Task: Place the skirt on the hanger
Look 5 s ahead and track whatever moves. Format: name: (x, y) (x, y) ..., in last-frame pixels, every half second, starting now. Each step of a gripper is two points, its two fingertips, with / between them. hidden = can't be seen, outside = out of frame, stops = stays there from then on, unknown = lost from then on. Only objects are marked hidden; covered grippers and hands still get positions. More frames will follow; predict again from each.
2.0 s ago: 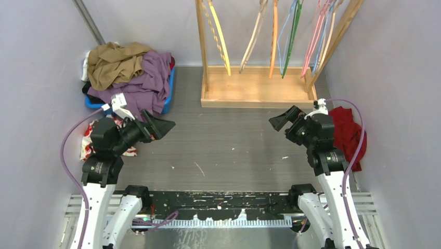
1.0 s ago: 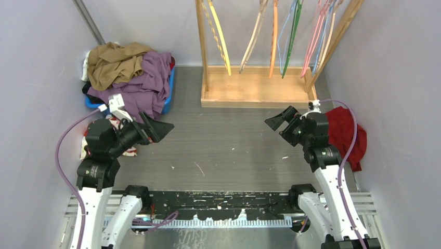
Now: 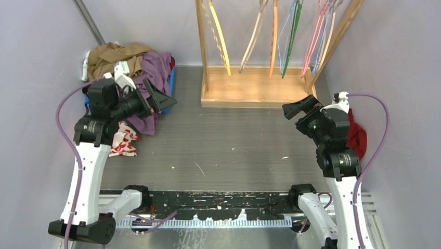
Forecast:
robot's left gripper: (162, 108)/(176, 100) (161, 123)/(176, 115) (170, 123)/(183, 117) (166, 123)/(180, 117) (123, 94)/(143, 81) (119, 84)/(132, 75) (123, 77)/(135, 68) (122, 77)/(127, 73) (124, 75)/(124, 75) (124, 79)/(132, 74) (102, 122)/(121, 106)
robot's right gripper: (285, 105)/(300, 118) (283, 114)/(300, 126) (281, 121)/(297, 132) (277, 130)/(292, 141) (271, 123)/(281, 130) (265, 125)/(276, 131) (261, 128)/(271, 134) (260, 128)/(270, 135) (259, 129)/(269, 136) (258, 131)/(269, 137) (252, 135)/(263, 141)

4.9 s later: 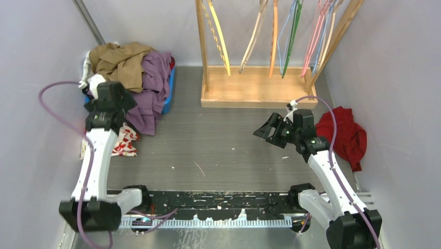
white skirt with red flowers: (110, 139) (110, 139) (110, 139) (113, 138) (114, 138) (114, 138) (132, 140) (207, 140) (215, 143) (211, 142) (211, 142)
robot's left gripper: (107, 115)/(127, 102) (99, 147)/(114, 132) (109, 143)/(109, 143) (102, 135)/(117, 120) (98, 137)/(110, 122) (109, 137)/(109, 137) (131, 117)/(131, 116) (198, 116)/(198, 116) (186, 135)/(193, 131) (168, 142)/(186, 133) (170, 152)/(187, 143)
robot's right gripper: (254, 133)/(265, 139) (245, 136)/(257, 140) (245, 137)/(258, 141) (246, 138)/(259, 142) (247, 141)/(261, 144) (248, 142)/(261, 146) (251, 139)/(265, 142) (256, 134)/(271, 137) (259, 138)/(275, 142) (247, 136)/(262, 140) (236, 121)/(249, 125)

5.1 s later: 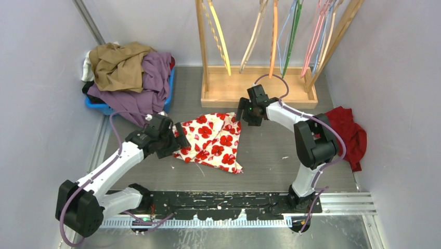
white skirt with red flowers: (211, 142) (211, 142) (211, 142) (210, 140) (209, 137) (217, 135) (228, 134) (235, 137) (241, 141) stops
robot's left gripper: (173, 153)/(190, 145) (190, 157)/(196, 155) (205, 149)/(216, 147) (212, 162)/(225, 162) (226, 175)/(239, 178) (230, 175)/(244, 179) (221, 173)/(221, 173) (186, 165)/(194, 166) (207, 179)/(217, 183) (233, 177)/(253, 184) (234, 183)/(249, 189)
robot's right gripper: (235, 121)/(248, 124) (237, 122)/(244, 124) (236, 121)/(243, 122) (232, 122)/(239, 124) (237, 123)/(237, 123) (247, 125)/(247, 126) (257, 121)/(257, 122) (260, 118)/(260, 118) (270, 130)/(271, 130) (278, 135)/(279, 135) (280, 135)/(281, 135)

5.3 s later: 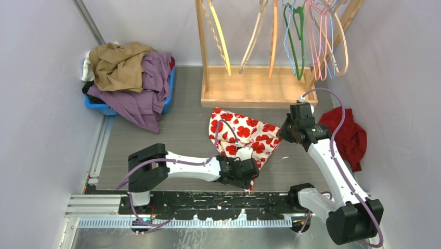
white skirt with red flowers: (243, 141) (237, 139) (232, 137) (226, 141) (219, 146) (213, 149) (213, 149) (212, 149) (213, 146) (213, 143) (218, 138)
robot's left gripper: (235, 180)/(247, 183) (235, 175)/(236, 175) (200, 132)/(200, 132) (198, 136)/(199, 136) (198, 152)/(199, 152) (196, 156)/(197, 156) (199, 155)/(200, 155) (199, 155)/(200, 155) (200, 154)/(200, 154) (200, 153)/(201, 153) (194, 150)/(200, 150)
robot's right gripper: (280, 135)/(280, 135) (279, 136)/(279, 136) (276, 125)/(276, 126) (265, 141)/(273, 145) (240, 142)/(246, 143) (222, 136)/(231, 136) (221, 145)/(229, 143) (221, 141)/(228, 139) (223, 144)/(226, 143) (224, 140)/(225, 139) (233, 113)/(234, 113)

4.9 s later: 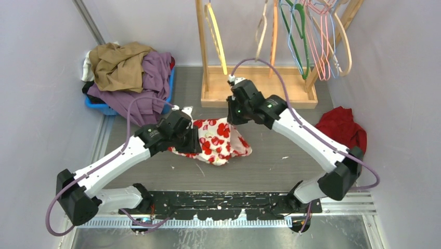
white skirt with red flowers: (213, 140) (235, 132) (238, 129) (239, 129) (240, 129) (240, 130) (227, 144) (232, 121) (239, 101) (237, 105) (238, 106)
yellow wavy hanger: (216, 33) (210, 31) (207, 33) (205, 33) (204, 32) (206, 29) stops
robot's left gripper: (195, 151)/(201, 151) (195, 152)/(200, 153) (211, 162)/(216, 164) (216, 169)/(224, 173) (223, 161)/(241, 171) (230, 161)/(232, 162) (202, 141)/(204, 141) (164, 119)/(167, 120) (175, 132)/(181, 134) (200, 142)/(219, 148) (205, 137)/(224, 142)
robot's right gripper: (229, 120)/(230, 119) (238, 91)/(240, 91) (230, 88)/(232, 88) (231, 89)/(232, 89) (232, 90)/(233, 90) (235, 92)/(236, 92) (246, 92)/(247, 93) (235, 64)/(237, 65) (227, 63)/(229, 63) (226, 67)/(227, 67) (228, 67)/(229, 68)

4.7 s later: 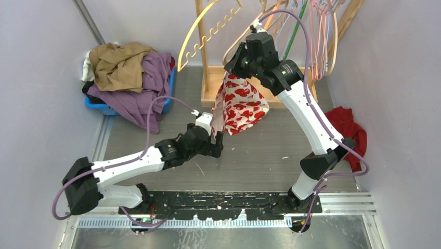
white skirt with red flowers: (238, 105) (238, 107) (240, 107) (230, 105) (215, 101) (201, 101) (204, 103) (207, 106) stops
robot's left gripper: (203, 140)/(223, 146) (206, 136)/(225, 140) (219, 132)/(223, 133) (197, 130)/(200, 130) (159, 104)/(160, 104) (155, 123)/(170, 124) (191, 142)/(205, 146) (200, 144)/(214, 147) (204, 143)/(211, 144) (200, 142)/(201, 142) (171, 122)/(171, 122)
robot's right gripper: (226, 67)/(227, 68) (228, 70)/(229, 70) (229, 74)/(230, 74) (228, 72)/(230, 73) (199, 57)/(200, 57) (197, 54)/(198, 55) (201, 70)/(202, 70) (205, 73)/(206, 74) (211, 75)/(212, 75) (215, 79)/(216, 79) (207, 68)/(208, 68)

